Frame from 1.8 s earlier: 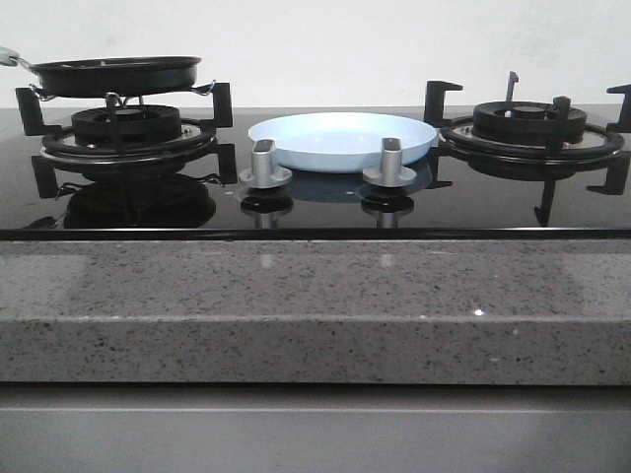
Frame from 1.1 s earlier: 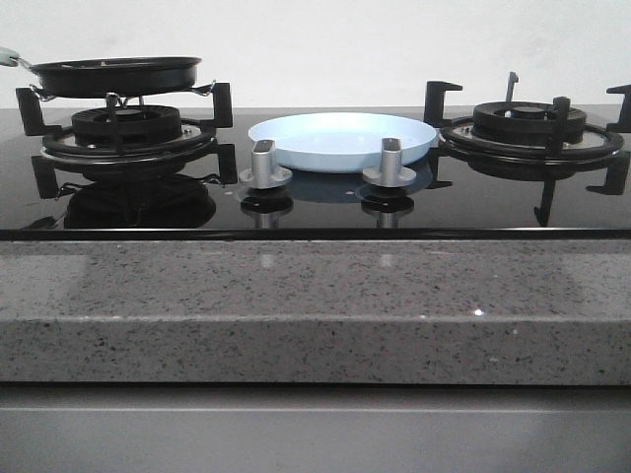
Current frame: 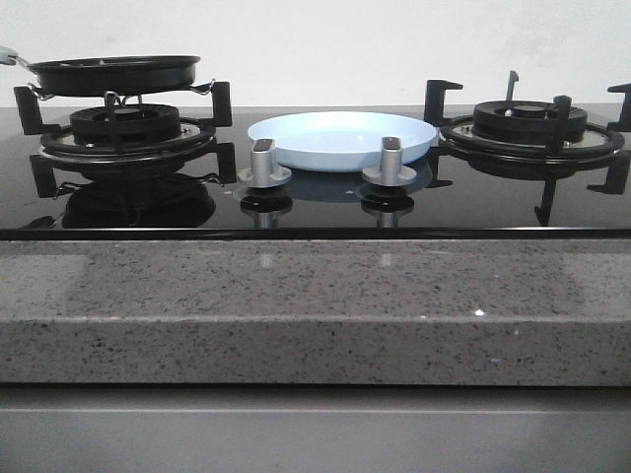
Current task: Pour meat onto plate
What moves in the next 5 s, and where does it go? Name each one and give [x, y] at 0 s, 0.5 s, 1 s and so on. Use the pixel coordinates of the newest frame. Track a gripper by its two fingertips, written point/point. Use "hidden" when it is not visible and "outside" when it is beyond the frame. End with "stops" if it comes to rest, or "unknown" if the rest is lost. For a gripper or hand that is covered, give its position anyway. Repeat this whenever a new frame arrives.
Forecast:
light blue plate: [342, 141] [342, 141] [342, 141] [342, 141] [342, 141] [341, 139] [340, 134] [338, 129] [338, 94] [337, 41] [330, 118]
robot's right gripper: outside outside outside outside outside [449, 46]/[483, 49] [407, 128]/[438, 128] [414, 126]/[418, 126] [418, 57]/[420, 57] outside [438, 85]/[441, 86]

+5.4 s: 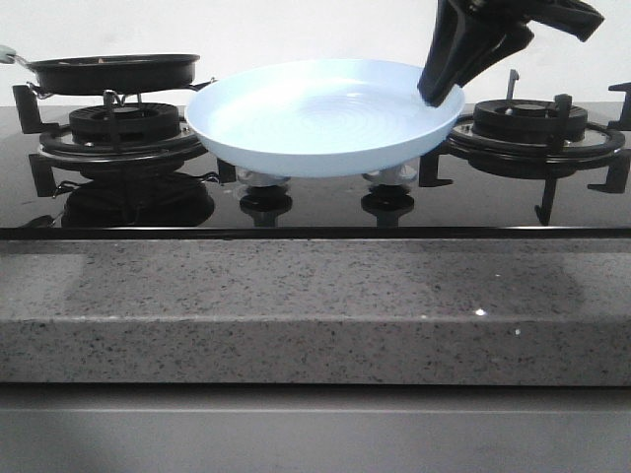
black frying pan: [114, 76] [114, 76] [114, 76] [114, 76] [114, 76] [120, 63] hidden [245, 0] [294, 1] [290, 5] [275, 12]
brown meat pieces: hidden hidden hidden hidden hidden [107, 57] hidden hidden [296, 37] [316, 110] [317, 124]
robot's left gripper: outside outside outside outside [6, 50]/[15, 11] [11, 25]/[14, 11] outside outside outside outside outside

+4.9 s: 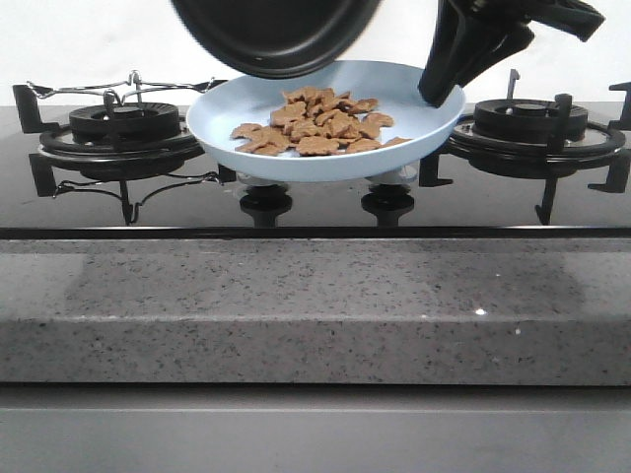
light blue plate: [325, 120] [325, 120] [325, 121] [325, 122] [325, 122] [325, 122] [325, 122] [325, 122] [325, 122] [325, 122] [329, 99]
black frying pan: [275, 12] hidden hidden [112, 72] stops
brown meat pieces: [317, 124] [317, 124] [317, 125] [317, 125] [317, 125] [317, 125] [317, 125] [317, 125] [317, 125] [317, 125] [320, 103]
robot's left gripper: outside outside outside outside [6, 52]/[5, 13] [5, 80]/[9, 12] outside outside outside outside outside

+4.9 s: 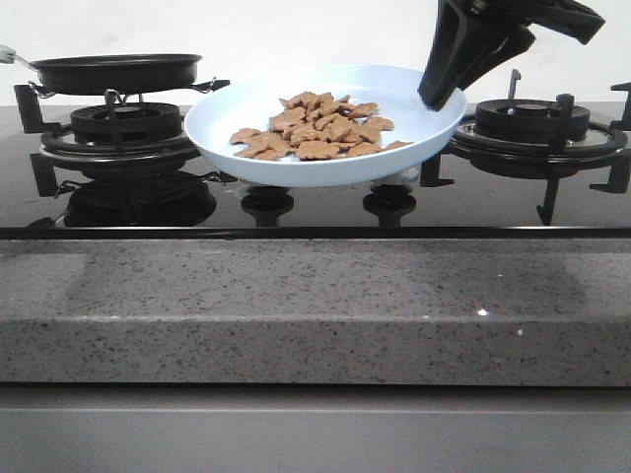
light blue plate: [325, 125] [341, 19] [332, 124] [342, 141] stops
brown meat pieces: [317, 128] [330, 23] [323, 125] [332, 141] stops
robot's right gripper: [436, 85]/[439, 87] [439, 10]/[442, 12] [416, 108]/[418, 109] [416, 116]/[433, 124] [425, 76]/[441, 83] [445, 48]/[445, 48] outside outside outside stops

